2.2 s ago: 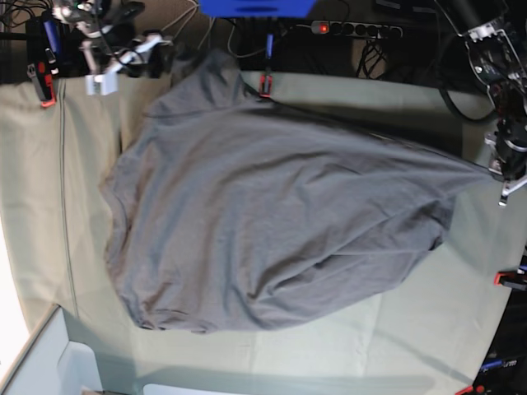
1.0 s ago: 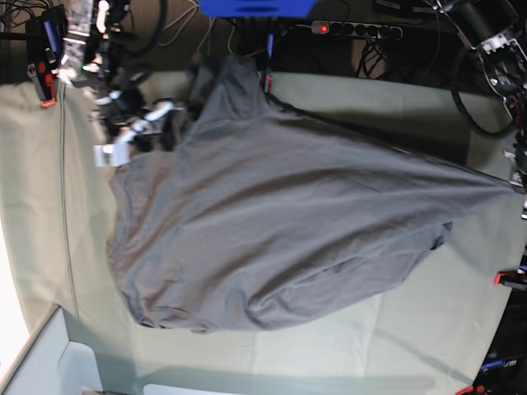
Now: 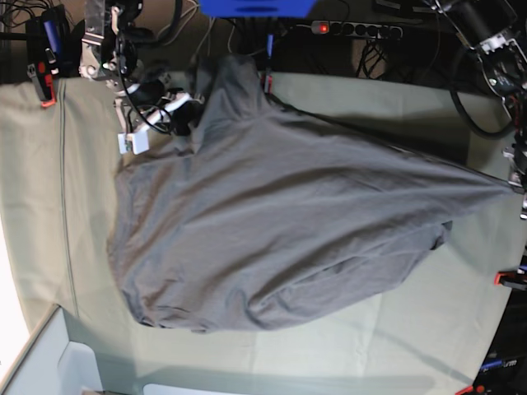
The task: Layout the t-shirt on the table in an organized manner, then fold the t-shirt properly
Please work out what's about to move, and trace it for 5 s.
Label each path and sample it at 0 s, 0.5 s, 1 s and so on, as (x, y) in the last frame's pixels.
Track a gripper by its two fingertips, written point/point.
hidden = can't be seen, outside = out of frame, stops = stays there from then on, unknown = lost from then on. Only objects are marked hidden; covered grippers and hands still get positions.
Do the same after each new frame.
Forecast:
grey t-shirt: (270, 211) (259, 216) (258, 217) (256, 221) (253, 282) (251, 379) (202, 375) (232, 334) (246, 289) (259, 244) (261, 248)
robot's left gripper: (522, 189)/(522, 190) (516, 178)/(516, 178) (501, 165)/(501, 165) (493, 180)/(493, 180) (458, 337)/(458, 337) outside outside (491, 270)/(491, 270) (493, 196)/(493, 196) (501, 182)/(501, 182) (501, 192)/(501, 192)
robot's right gripper: (185, 129)/(183, 129) (111, 149)/(109, 149) (103, 159)/(101, 158) (103, 150)/(101, 150) (73, 319)/(71, 319) outside (14, 385)/(12, 385) (70, 228)/(69, 228) (65, 174)/(63, 175) (61, 165)/(59, 165) (116, 219)/(110, 221)

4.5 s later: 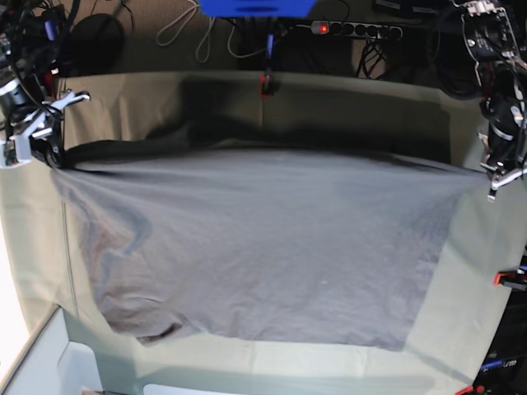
grey t-shirt: (259, 244) (261, 248) (262, 250) (262, 250) (262, 249) (262, 248) (262, 248) (259, 239) (255, 225) (258, 219) (263, 216)
robot's left gripper: (501, 182)/(501, 182) (501, 192)/(501, 192) (501, 192)/(501, 192) (501, 192)/(501, 192) (500, 186)/(500, 187) (499, 182)/(499, 182) (496, 180)/(496, 180) (496, 180)/(496, 180) (492, 168)/(492, 168) (492, 160)/(492, 161) (503, 155)/(503, 156)
robot's right gripper: (61, 165)/(59, 165) (116, 219)/(110, 221) (129, 171)/(100, 177) (154, 153)/(127, 158) (142, 133)/(140, 133) (130, 137)/(128, 137) (163, 138)/(135, 142) (152, 127)/(151, 127) (156, 76)/(154, 77) (193, 57)/(192, 57) (159, 73)/(157, 73)

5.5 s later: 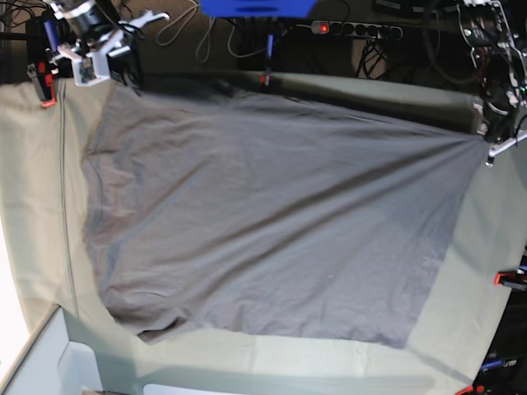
grey t-shirt: (268, 212) (264, 226) (261, 239) (260, 243) (260, 244) (260, 245) (260, 245) stops
robot's left gripper: (495, 143)/(495, 143) (496, 173)/(496, 173) (475, 211)/(475, 211) (460, 241)/(460, 241) (463, 237)/(456, 252) (465, 185)/(455, 205) (472, 183)/(469, 189) (474, 191)/(474, 191) (481, 193)/(481, 193) (486, 193)/(486, 193) (479, 189)/(472, 205)
robot's right gripper: (139, 83)/(137, 84) (135, 152)/(133, 153) (111, 197)/(109, 197) (122, 221)/(120, 222) (134, 220)/(128, 221) (128, 200)/(109, 204) (103, 164)/(85, 165) (114, 139)/(97, 139) (91, 136)/(90, 136) (90, 134)/(89, 135) (94, 129)/(93, 129)

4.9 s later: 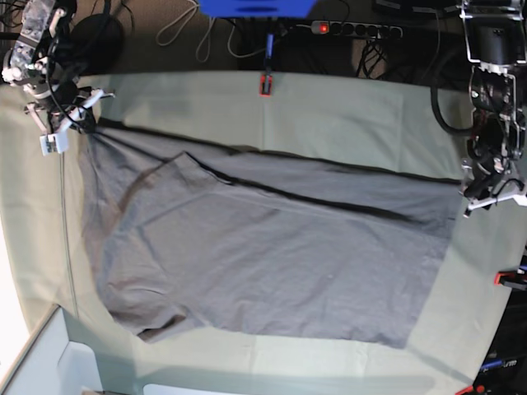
grey t-shirt: (257, 242) (257, 242) (257, 242) (258, 237) (262, 223) (263, 215) (263, 202) stops
robot's left gripper: (484, 187)/(477, 202) (473, 176)/(466, 191) (466, 181)/(459, 197) (464, 190)/(463, 191) (473, 178)/(473, 179) (489, 149)/(488, 150) (485, 136)/(484, 137) (477, 135)/(476, 137) (477, 140)/(477, 142) (478, 139)/(477, 142) (481, 137)/(475, 157)
robot's right gripper: (91, 130)/(90, 130) (94, 129)/(93, 129) (94, 129)/(93, 129) (93, 129)/(92, 129) (85, 122)/(84, 122) (75, 119)/(73, 120) (82, 108)/(80, 108) (60, 107)/(40, 109) (150, 126)/(130, 129) (184, 113)/(164, 117) (184, 113)/(164, 118)

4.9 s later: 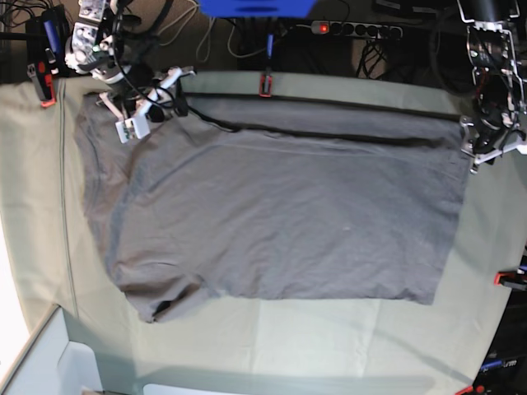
robot's left gripper: (481, 137)/(475, 157) (475, 141)/(469, 161) (476, 146)/(470, 167) (476, 146)/(470, 167) (476, 147)/(470, 167) (478, 148)/(472, 168) (489, 185)/(482, 206) (495, 173)/(490, 195) (502, 195)/(496, 223) (480, 244)/(466, 274) (460, 271)/(431, 284)
robot's right gripper: (183, 113)/(163, 118) (207, 114)/(182, 122) (205, 115)/(181, 123) (193, 117)/(192, 117) (207, 155)/(206, 156) (226, 193)/(225, 193) (201, 201)/(200, 201) (201, 158)/(200, 159) (185, 231)/(184, 232) (126, 252)/(125, 253) (125, 254)/(107, 257)

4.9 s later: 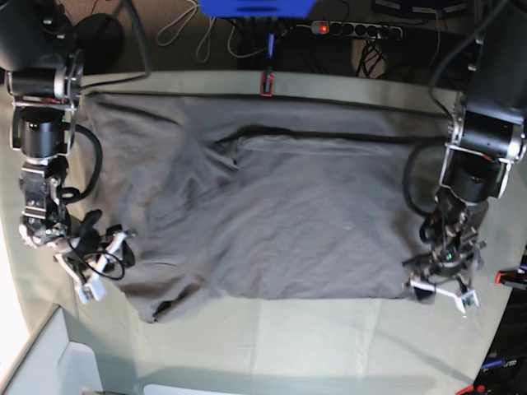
grey t-shirt: (263, 201) (263, 201) (263, 201) (263, 200) (263, 198) (263, 190) (263, 183) stops
robot's left gripper: (458, 278)/(430, 293) (463, 250)/(434, 262) (455, 235)/(438, 242) (444, 243)/(443, 243) (437, 233)/(436, 233) (454, 213)/(453, 214) (457, 212)/(457, 213) (486, 216)/(465, 227) (466, 262)/(444, 273) (453, 243)/(431, 253) (448, 238)/(447, 238)
robot's right gripper: (131, 262)/(114, 266) (112, 253)/(93, 252) (106, 241)/(88, 237) (106, 242)/(89, 237) (91, 230)/(90, 230) (92, 198)/(91, 198) (96, 168)/(95, 168) (90, 172)/(72, 175) (100, 200)/(77, 203) (101, 198)/(79, 200) (105, 224)/(84, 224)

